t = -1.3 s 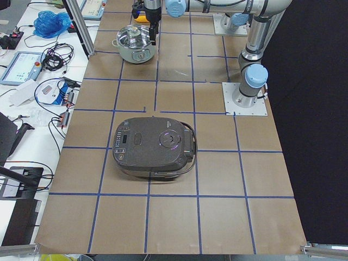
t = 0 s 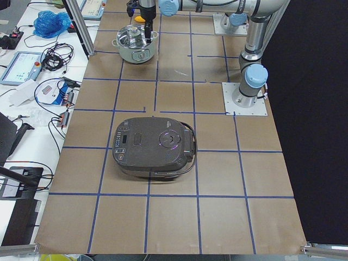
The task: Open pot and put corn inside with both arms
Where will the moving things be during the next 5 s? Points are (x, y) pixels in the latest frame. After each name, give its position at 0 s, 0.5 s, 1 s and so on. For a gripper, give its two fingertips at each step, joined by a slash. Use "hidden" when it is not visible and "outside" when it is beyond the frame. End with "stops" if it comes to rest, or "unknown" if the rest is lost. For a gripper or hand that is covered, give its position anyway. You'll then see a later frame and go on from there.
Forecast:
glass pot lid: (135, 36) (135, 36) (135, 36) (135, 36) (135, 36) (135, 36) (135, 34) (133, 44) (127, 69) (127, 82) (130, 90)
left gripper: (148, 42)/(149, 35) (142, 37)/(142, 30) (135, 32)/(136, 26) (133, 31)/(134, 25) (134, 32)/(134, 27) (134, 33)/(134, 30) (135, 31)/(135, 28) (132, 41)/(132, 38) (125, 67)/(125, 63) (126, 80)/(126, 76) (129, 87)/(129, 84)
right gripper: outside outside (145, 22)/(145, 16) (146, 22)/(146, 16) outside outside outside outside (135, 30)/(135, 27) (136, 35)/(136, 31) (137, 40)/(137, 36)

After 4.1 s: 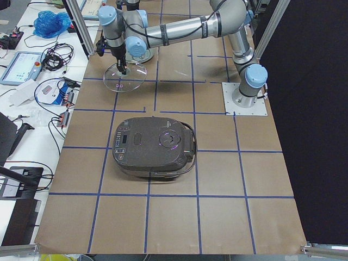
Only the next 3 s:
glass pot lid: (125, 77) (128, 85) (131, 92) stops
left gripper: (123, 74)/(123, 71) (127, 82)/(127, 78) (130, 90)/(130, 86) (131, 88)/(131, 82) (135, 79)/(136, 72) (142, 67)/(142, 60) (149, 55)/(149, 48)
right gripper: (135, 30)/(135, 27) (136, 36)/(136, 32) (138, 42)/(138, 38) (137, 34)/(137, 29) outside outside outside

